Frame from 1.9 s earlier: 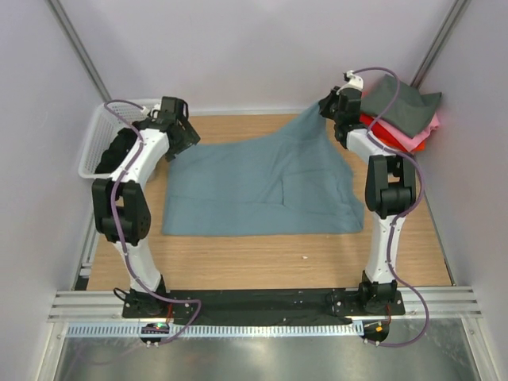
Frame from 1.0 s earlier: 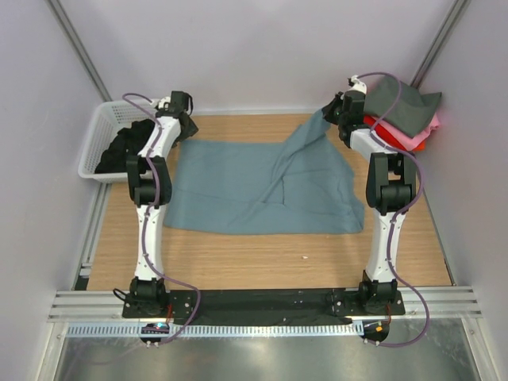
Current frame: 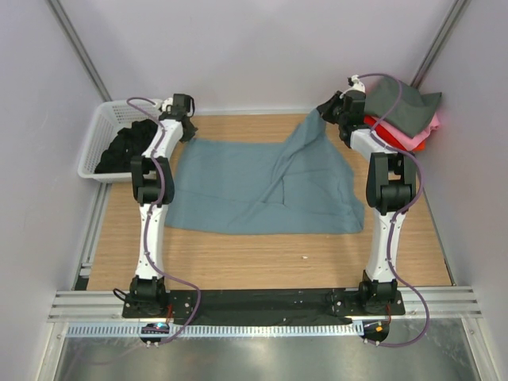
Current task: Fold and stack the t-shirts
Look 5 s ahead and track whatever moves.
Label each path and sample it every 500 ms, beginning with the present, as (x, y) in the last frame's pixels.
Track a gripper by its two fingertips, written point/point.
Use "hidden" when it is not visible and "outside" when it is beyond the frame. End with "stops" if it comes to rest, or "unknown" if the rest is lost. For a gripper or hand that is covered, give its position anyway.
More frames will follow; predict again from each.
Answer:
blue-grey t-shirt: (268, 182) (268, 182) (266, 185) (264, 191) (264, 200) (264, 201) (265, 202) (265, 202) (251, 186) (220, 190) (209, 194)
robot's left gripper: (189, 138)/(189, 138) (188, 145)/(188, 145) (177, 143)/(177, 143) (172, 161)/(173, 161) (166, 169)/(166, 168) (164, 174)/(164, 174) (153, 183)/(167, 176) (186, 196)/(197, 193) (197, 230)/(208, 229) (256, 251)/(266, 250) (200, 207)/(211, 204)
robot's right gripper: (318, 108)/(318, 108) (308, 106)/(309, 106) (310, 114)/(310, 114) (324, 139)/(324, 139) (342, 163)/(342, 163) (348, 187)/(348, 187) (343, 193)/(363, 206) (315, 200)/(335, 210) (289, 146)/(307, 154) (236, 125)/(251, 130) (250, 130)/(266, 135)

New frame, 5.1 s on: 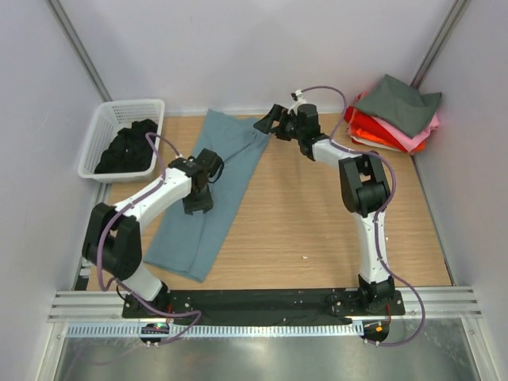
blue-grey t-shirt: (209, 194) (209, 194) (212, 196) (234, 199) (244, 201) (244, 201) (244, 201) (244, 201) (244, 201) (243, 197) (243, 185)
robot's left gripper: (193, 213)/(203, 211) (188, 222)/(196, 221) (191, 231)/(198, 229) (236, 234)/(242, 233) (233, 232)/(246, 231) (199, 248)/(224, 243) (203, 271)/(222, 264) (208, 283)/(226, 277) (219, 279)/(225, 278) (224, 271)/(224, 271) (220, 228)/(220, 228)
robot's right gripper: (253, 127)/(269, 132) (253, 140)/(268, 145) (253, 142)/(258, 144) (268, 135)/(271, 137) (271, 132)/(283, 139) (278, 187)/(297, 192) (282, 260)/(298, 262) (275, 275)/(287, 275) (279, 275)/(284, 275) (284, 269)/(284, 269) (279, 218)/(280, 218)

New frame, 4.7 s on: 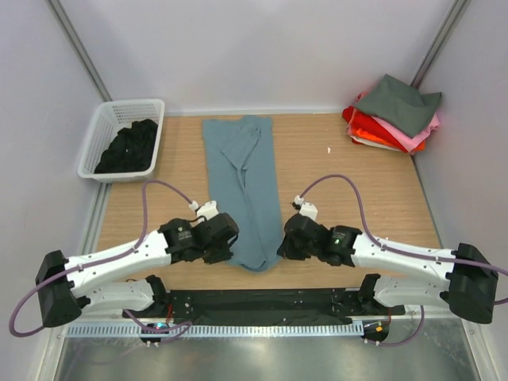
blue-grey t-shirt: (243, 192) (242, 179) (242, 170) (241, 167) (241, 166) (241, 166) (241, 166) (241, 166) (241, 166) (243, 174) (248, 191)
robot's left gripper: (228, 255)/(229, 255) (219, 209)/(219, 209) (215, 185)/(215, 185) (215, 174)/(216, 174) (204, 167)/(219, 163) (185, 181)/(204, 174) (199, 225)/(215, 217) (204, 218)/(219, 210) (211, 211)/(218, 207) (217, 215)/(217, 215) (213, 229)/(213, 229)
robot's right gripper: (280, 251)/(281, 252) (277, 198)/(278, 198) (273, 176)/(273, 176) (271, 163)/(271, 163) (266, 150)/(283, 152) (278, 178)/(294, 182) (273, 207)/(288, 212) (272, 207)/(282, 211) (273, 209)/(277, 211) (278, 214)/(279, 215) (284, 225)/(285, 226)

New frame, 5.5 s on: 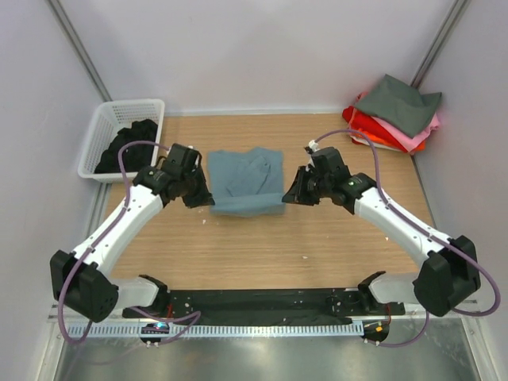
blue-grey t-shirt: (246, 182) (245, 174) (245, 173) (242, 174) (235, 178) (261, 154) (297, 117) (329, 85) (365, 77) (386, 84) (392, 93)
robot's left gripper: (212, 201)/(213, 201) (205, 146)/(215, 140) (199, 156)/(216, 145) (198, 189)/(218, 181) (180, 210)/(202, 203) (168, 213)/(191, 208) (160, 214)/(184, 208) stops
robot's right gripper: (285, 199)/(286, 200) (264, 132)/(283, 138) (272, 162)/(293, 171) (261, 154)/(278, 162) (254, 170)/(254, 170) (271, 142)/(272, 143) (304, 94)/(305, 94) (331, 70)/(332, 70) (382, 53)/(382, 54) (407, 75)/(408, 76) (418, 92)/(418, 93)

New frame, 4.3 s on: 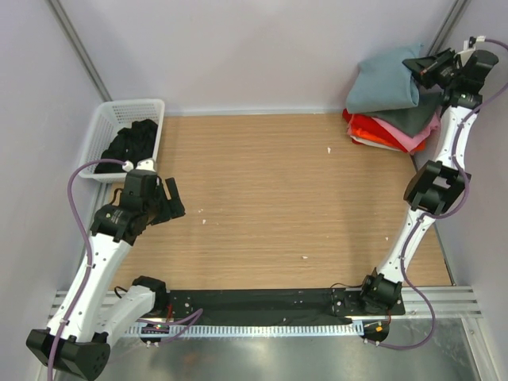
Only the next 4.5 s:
blue-grey t-shirt: (384, 81) (390, 90) (395, 98) (398, 102) stops
robot's right gripper: (403, 63)/(403, 64) (415, 89)/(415, 90) (424, 97)/(424, 98) (433, 103)/(435, 104) (429, 98)/(447, 110) (444, 113)/(461, 134) (461, 120)/(471, 143) (374, 125)/(391, 140) (283, 201)/(302, 206) (277, 201)/(295, 205)

